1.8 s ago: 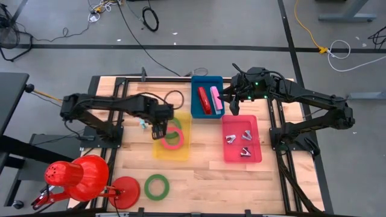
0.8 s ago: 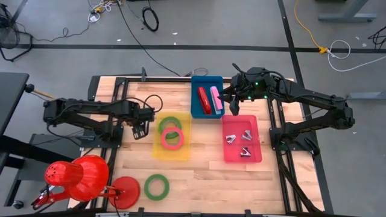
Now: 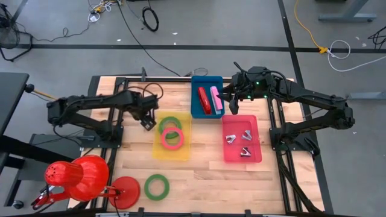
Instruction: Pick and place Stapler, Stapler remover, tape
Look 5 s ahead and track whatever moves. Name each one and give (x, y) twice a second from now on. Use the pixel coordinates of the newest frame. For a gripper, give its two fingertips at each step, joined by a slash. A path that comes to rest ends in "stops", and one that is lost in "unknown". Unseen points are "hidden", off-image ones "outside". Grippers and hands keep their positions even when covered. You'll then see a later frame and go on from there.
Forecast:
light blue staple remover: hidden (143, 124) (143, 124) (143, 124) (143, 124) (143, 124) (144, 124) (144, 123) (148, 113) hidden hidden
robot's left gripper: (143, 116)/(148, 121) (137, 113)/(143, 117) (135, 116)/(142, 117) (133, 118)/(141, 118) (136, 120)/(143, 118) (139, 124)/(146, 121) (141, 123)/(144, 122) (142, 122)/(144, 121) (146, 111)/(148, 110) (151, 95)/(153, 95) (172, 93)/(174, 93)

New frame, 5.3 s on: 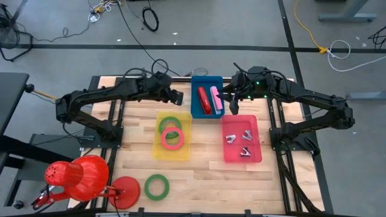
light blue staple remover: hidden hidden (200, 116) (205, 112) (210, 110) (214, 108) stops
robot's left gripper: (180, 95)/(181, 96) (191, 101)/(192, 102) (196, 112)/(197, 113) (206, 107)/(207, 109) (211, 107)/(211, 108) (213, 103)/(213, 104) stops
robot's right gripper: (216, 95)/(218, 91) (217, 95)/(218, 90) (217, 94)/(218, 90) (227, 90)/(228, 86) (231, 91)/(232, 87) (227, 98)/(227, 94) (219, 108)/(220, 102) (216, 111)/(217, 105) (212, 109)/(213, 104) stops

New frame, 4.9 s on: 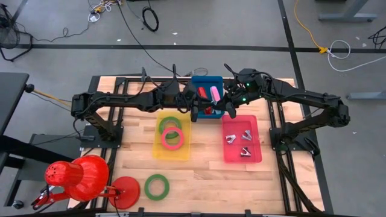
light blue staple remover: (214, 108) (213, 108) (213, 108) (220, 108) (234, 111) (235, 122) (236, 132) (237, 143) stops
robot's left gripper: (213, 102)/(213, 104) (213, 102)/(213, 105) (211, 97)/(212, 104) (208, 96)/(209, 102) (208, 95)/(209, 101) (208, 95)/(209, 101) (208, 95)/(209, 101) (208, 95)/(209, 101) (207, 94)/(208, 101) (197, 102)/(199, 109) (183, 117)/(185, 124)
robot's right gripper: (213, 108)/(213, 106) (213, 108)/(213, 107) (215, 112)/(215, 111) (221, 111)/(221, 110) (236, 114)/(236, 113) (234, 122)/(235, 121) (240, 135)/(241, 134) (241, 138)/(243, 135) (232, 135)/(233, 130) (229, 122)/(230, 116) (228, 116)/(228, 109)

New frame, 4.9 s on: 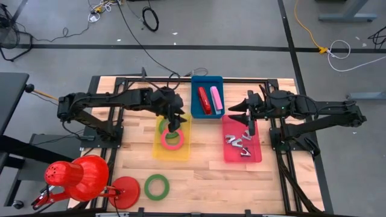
green tape roll: (157, 187) (157, 187) (157, 187) (157, 187) (157, 187) (157, 187) (157, 187) (156, 188) (156, 186) (160, 176) (167, 159)
robot's left gripper: (185, 114)/(187, 120) (177, 140)/(175, 148) (164, 165)/(160, 174) (162, 171)/(158, 179) (163, 171)/(158, 183) (162, 175)/(157, 186) (162, 174)/(158, 184) (161, 176)/(159, 182) (161, 175)/(160, 179) (164, 165)/(163, 169) (170, 146)/(169, 150)

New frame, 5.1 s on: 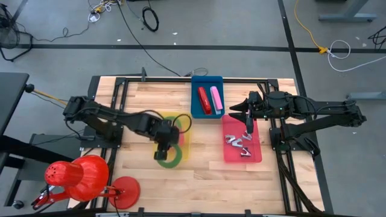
green tape roll: (169, 155) (173, 139) (173, 139) (174, 141) stops
robot's left gripper: (171, 143)/(171, 147) (173, 128)/(173, 132) (174, 129)/(174, 132) (174, 126)/(174, 135) (185, 120)/(185, 123) (189, 114)/(189, 115) stops
robot's right gripper: (228, 114)/(229, 108) (228, 112)/(230, 106) (228, 111)/(230, 106) (228, 111)/(230, 106) (228, 112)/(230, 106) (238, 103)/(239, 100) (244, 108)/(244, 108) (240, 122)/(240, 122) (240, 127)/(240, 127) stops

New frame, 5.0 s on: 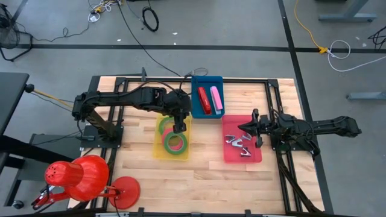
robot's left gripper: (188, 113)/(188, 115) (188, 113)/(189, 115) (190, 113)/(190, 114) (190, 113)/(190, 114) (190, 113)/(190, 114) (190, 113)/(190, 114) (190, 113)/(190, 114) (199, 122)/(199, 122) (193, 133)/(193, 133) (174, 134)/(174, 134) (161, 135)/(161, 135)
robot's right gripper: (238, 127)/(238, 127) (238, 127)/(238, 127) (238, 128)/(238, 128) (241, 127)/(241, 126) (243, 126)/(243, 125) (246, 124)/(246, 123) stops

